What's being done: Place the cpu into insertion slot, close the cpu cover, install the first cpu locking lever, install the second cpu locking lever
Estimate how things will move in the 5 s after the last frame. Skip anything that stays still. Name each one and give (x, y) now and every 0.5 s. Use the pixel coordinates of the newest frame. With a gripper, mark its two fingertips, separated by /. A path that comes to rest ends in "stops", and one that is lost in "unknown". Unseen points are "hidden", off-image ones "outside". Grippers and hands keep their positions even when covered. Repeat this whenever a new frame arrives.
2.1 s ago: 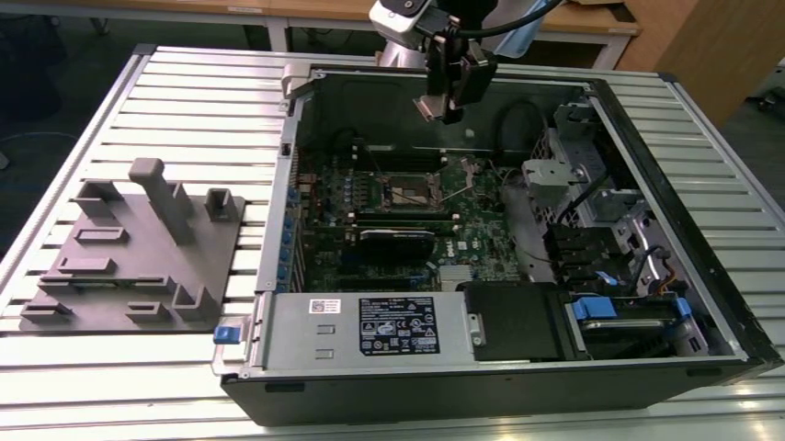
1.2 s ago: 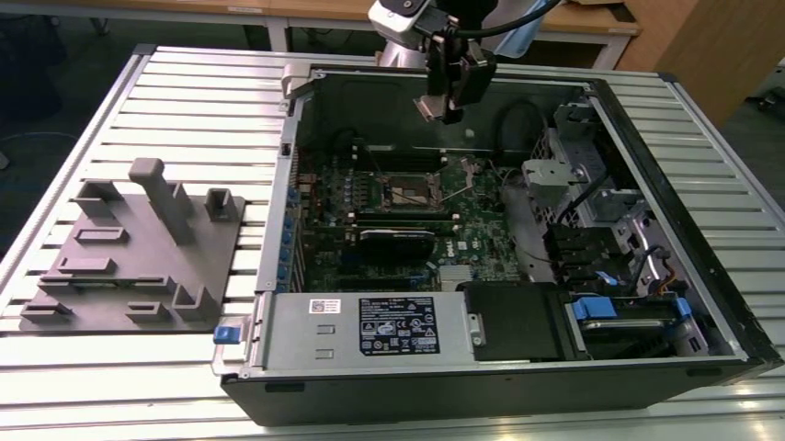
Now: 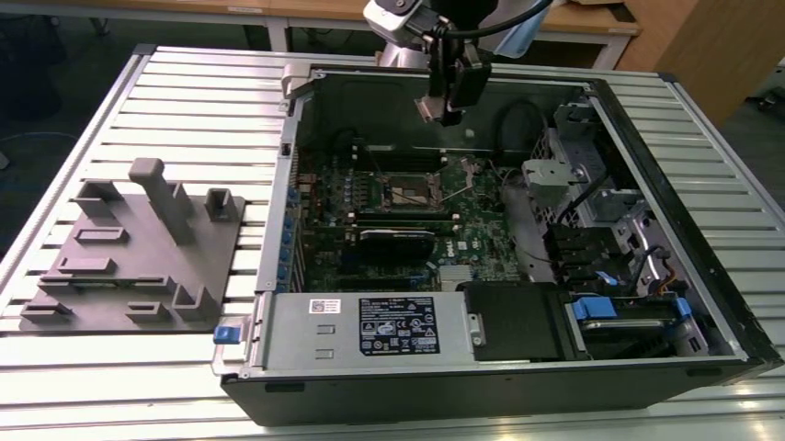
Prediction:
cpu chip: (435, 108) (435, 109) (435, 110) (435, 111) (435, 113) (435, 114) (435, 116) (435, 120) (434, 123) stops
gripper: (449, 123)/(438, 99) (449, 125)/(438, 101) (448, 125)/(438, 101) (448, 125)/(438, 101) (448, 126)/(437, 102) (447, 129)/(437, 104) (446, 132)/(438, 108) (445, 137)/(438, 112) (444, 140)/(438, 116) stops

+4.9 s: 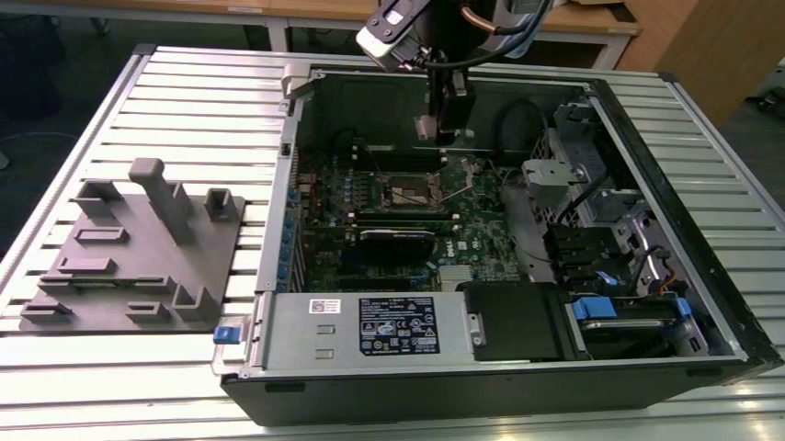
cpu chip: (434, 126) (434, 130) (433, 134) (432, 135) (431, 137) (430, 139) stops
gripper: (443, 143)/(437, 119) (442, 149)/(436, 125) (442, 149)/(436, 125) (442, 151)/(436, 126) (440, 153)/(435, 129) (439, 155)/(434, 130) (436, 157)/(431, 132) stops

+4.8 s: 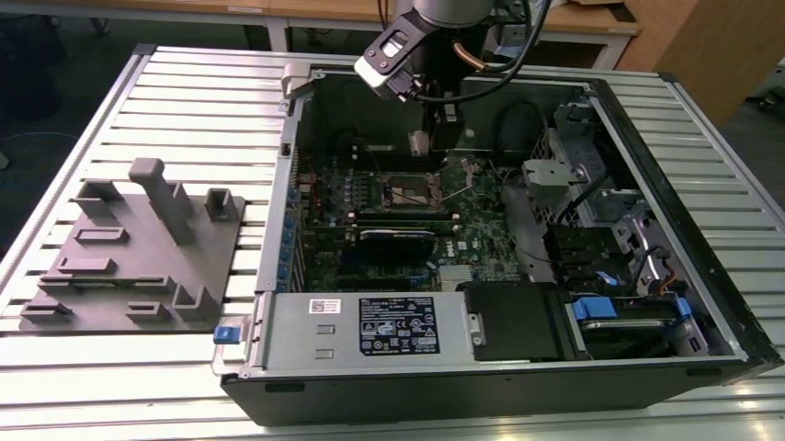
cpu chip: (427, 143) (427, 144) (427, 144) (426, 147) (424, 150) (423, 154) (422, 157) (420, 160) stops
gripper: (435, 159)/(430, 135) (435, 161)/(430, 136) (435, 161)/(430, 136) (434, 162)/(430, 137) (433, 166)/(429, 142) (432, 170)/(428, 146) (430, 174)/(426, 150) (427, 176)/(424, 151) (424, 180)/(422, 156) stops

